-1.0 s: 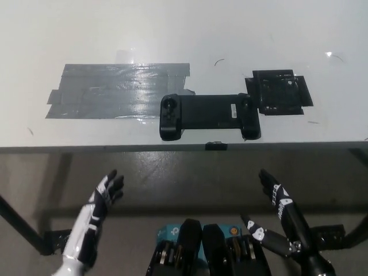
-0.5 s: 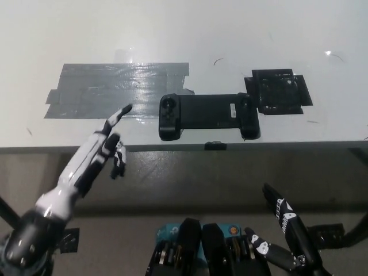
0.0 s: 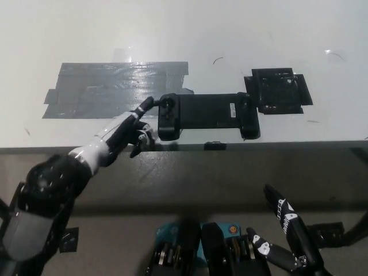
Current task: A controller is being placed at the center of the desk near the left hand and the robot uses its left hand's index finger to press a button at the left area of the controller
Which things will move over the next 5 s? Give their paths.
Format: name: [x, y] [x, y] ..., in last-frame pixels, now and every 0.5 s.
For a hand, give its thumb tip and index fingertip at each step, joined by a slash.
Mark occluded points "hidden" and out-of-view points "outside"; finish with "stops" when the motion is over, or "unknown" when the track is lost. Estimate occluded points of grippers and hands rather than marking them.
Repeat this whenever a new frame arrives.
left robot hand: [151, 99]/[163, 103] [159, 106]/[167, 122] [159, 95]/[171, 114] [158, 82]/[172, 104] [153, 79]/[167, 106] [159, 89]/[171, 115] [162, 91]/[172, 118] [159, 84]/[170, 112] stops
right robot hand: [249, 229]/[267, 186] [251, 224]/[269, 181] [250, 224]/[267, 179] [249, 221]/[266, 176] [248, 217]/[266, 172] [247, 216]/[265, 170] [246, 213]/[265, 166] [247, 212]/[265, 165] [247, 212]/[264, 164] [247, 210]/[264, 163] [246, 208]/[263, 160]

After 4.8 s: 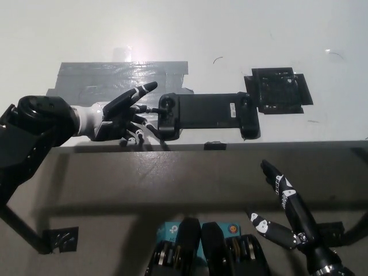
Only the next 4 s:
left robot hand: [155, 84]/[168, 112] [158, 85]/[170, 112] [159, 87]/[171, 112] [160, 88]/[172, 113] [182, 100]/[186, 120] [192, 93]/[200, 113] [176, 161]/[200, 167] [139, 231]/[167, 226] [130, 238]/[147, 227]
right robot hand: [247, 209]/[263, 162] [245, 206]/[263, 158] [244, 205]/[262, 156] [244, 204]/[262, 156] [243, 203]/[262, 155] [243, 203]/[261, 155] [244, 217]/[260, 169] [244, 246]/[261, 203] [243, 252]/[261, 211]

